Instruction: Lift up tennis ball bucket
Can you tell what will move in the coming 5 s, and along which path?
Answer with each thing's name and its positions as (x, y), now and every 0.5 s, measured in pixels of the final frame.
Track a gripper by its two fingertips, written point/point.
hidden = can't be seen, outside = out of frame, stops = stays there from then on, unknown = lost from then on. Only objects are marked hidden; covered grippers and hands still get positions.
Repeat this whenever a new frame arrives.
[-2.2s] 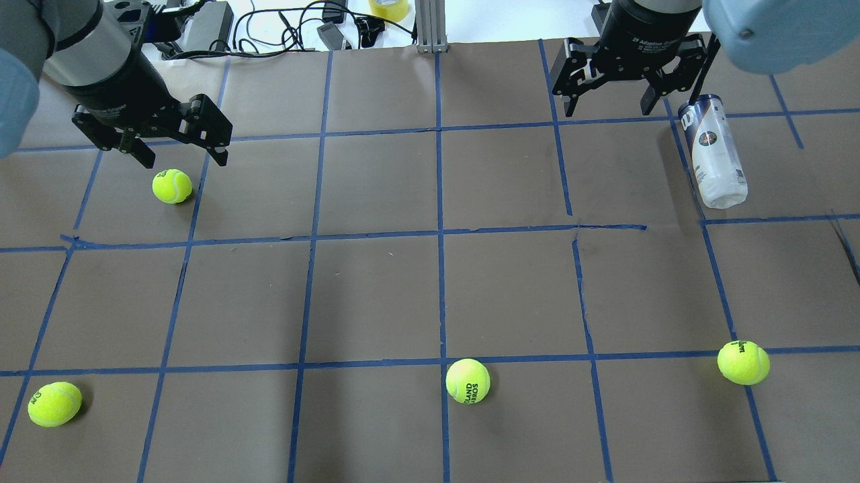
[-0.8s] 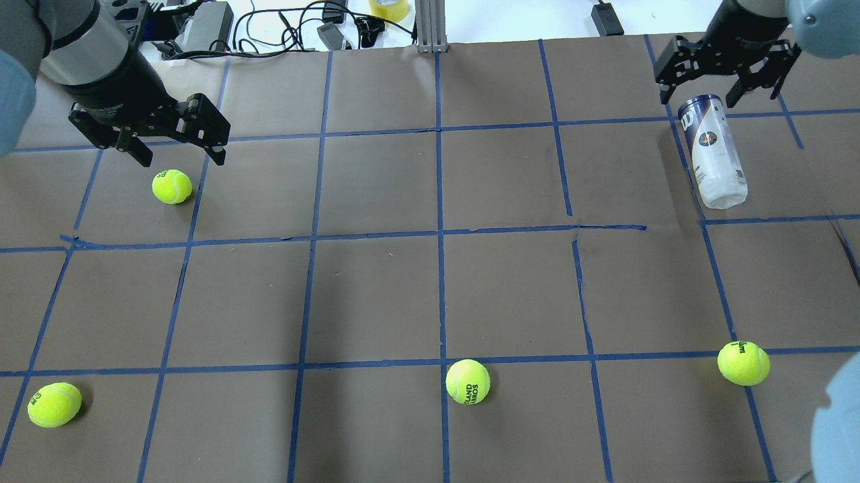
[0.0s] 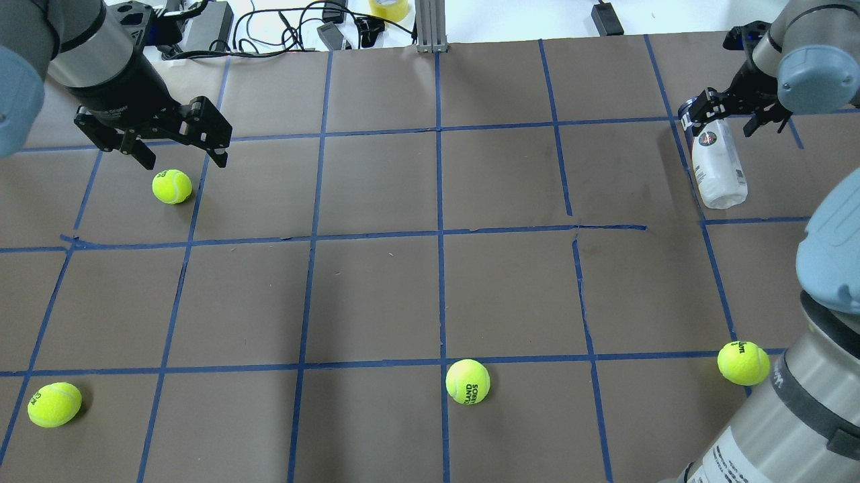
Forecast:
white and blue tennis ball can: (714, 152) (714, 152) (714, 152) (714, 152) (713, 152) (712, 152) (710, 146) (680, 133) (605, 123) (521, 130) (467, 144)
robot's left gripper: (156, 165)/(222, 163) (164, 168)/(229, 165) (183, 168)/(248, 164) (187, 170)/(252, 166) (186, 174)/(251, 170) (175, 175)/(241, 172) (170, 179)/(237, 177) (170, 179)/(236, 177) (164, 177)/(231, 175) (144, 176)/(211, 173) (110, 176)/(177, 172)
robot's right gripper: (697, 131)/(746, 132) (700, 139)/(747, 140) (693, 146)/(739, 148) (688, 153)/(733, 155) (684, 153)/(728, 156) (684, 155)/(725, 157) (687, 153)/(721, 154) (665, 138)/(699, 135) (582, 134)/(611, 122) (504, 144)/(526, 121) (459, 161)/(471, 131)

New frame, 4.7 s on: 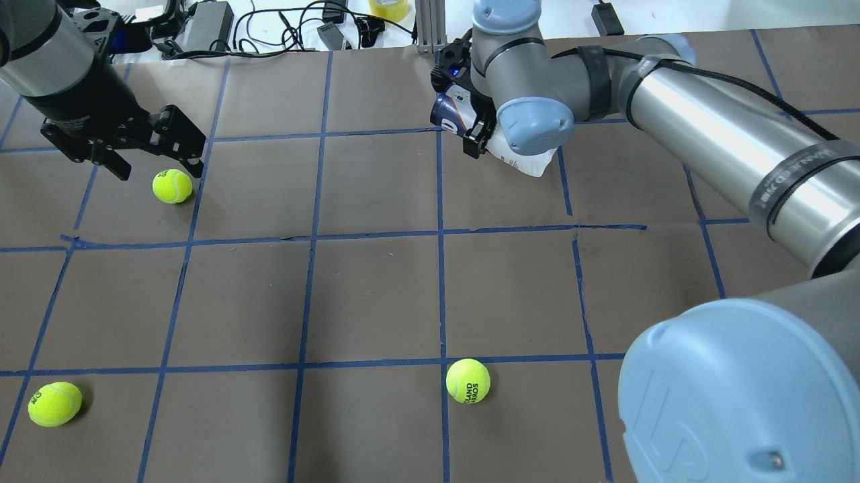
white and blue tennis ball can: (492, 134) (450, 155) (402, 194) (377, 217) stops
robot's left gripper: (131, 175)/(198, 173) (102, 176)/(170, 173) (99, 178)/(167, 175) (101, 181)/(168, 177) (101, 181)/(168, 177) (98, 181)/(166, 178) (96, 181)/(165, 179) (102, 183)/(169, 180) (121, 186)/(185, 182) (188, 197)/(240, 188) (241, 201)/(283, 190)
robot's right gripper: (482, 150)/(500, 123) (448, 169)/(455, 138) (401, 216)/(400, 184) (379, 235)/(377, 205) (376, 237)/(375, 206) (378, 239)/(379, 197) (378, 221)/(380, 177) (410, 184)/(417, 138) (490, 154)/(504, 108) (573, 139)/(604, 96) (586, 128)/(643, 97)

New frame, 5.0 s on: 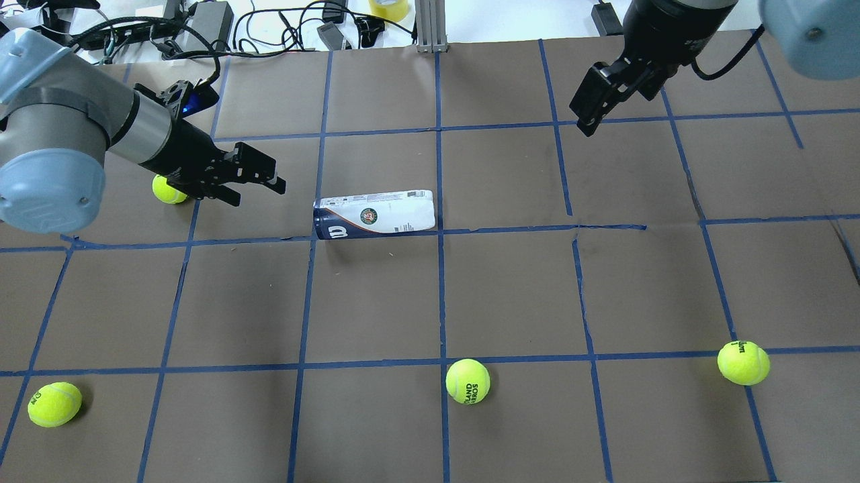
white and blue tennis ball can: (375, 215) (375, 215) (375, 215) (375, 215) (377, 215) (373, 202) (351, 175) (328, 159) (322, 162) (329, 170) (330, 175)
robot's left gripper: (239, 202)/(281, 190) (272, 202)/(308, 187) (292, 212)/(323, 195) (314, 223)/(344, 208) (326, 227)/(352, 215) (331, 206)/(340, 202) (315, 171)/(322, 167) (315, 138)/(315, 138) (323, 145)/(323, 145) (334, 155)/(334, 155) (336, 157)/(336, 157)
robot's right gripper: (585, 129)/(641, 97) (602, 130)/(674, 109) (600, 143)/(676, 133) (599, 146)/(676, 137) (598, 151)/(673, 141) stops

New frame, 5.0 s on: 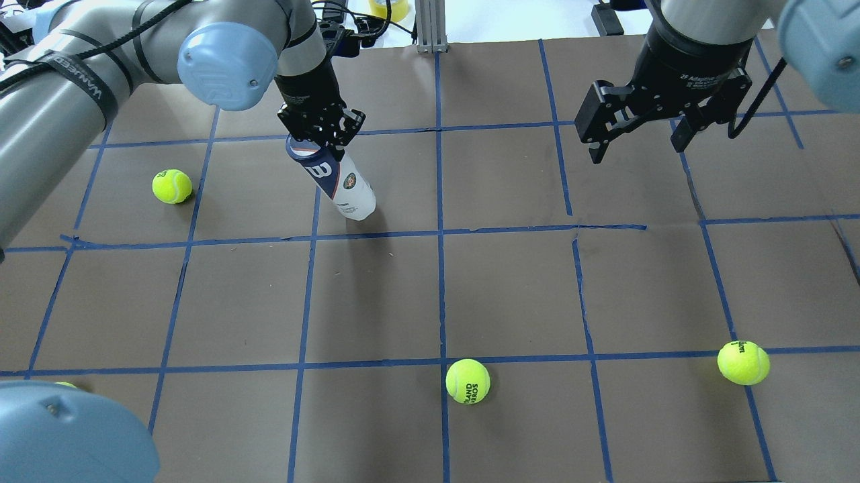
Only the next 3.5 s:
robot's left gripper: (336, 157)/(336, 157) (334, 152)/(334, 152) (327, 148)/(357, 154) (309, 125)/(361, 134) (255, 99)/(313, 103) (181, 105)/(245, 102) (165, 136)/(232, 129) (160, 163)/(230, 153)

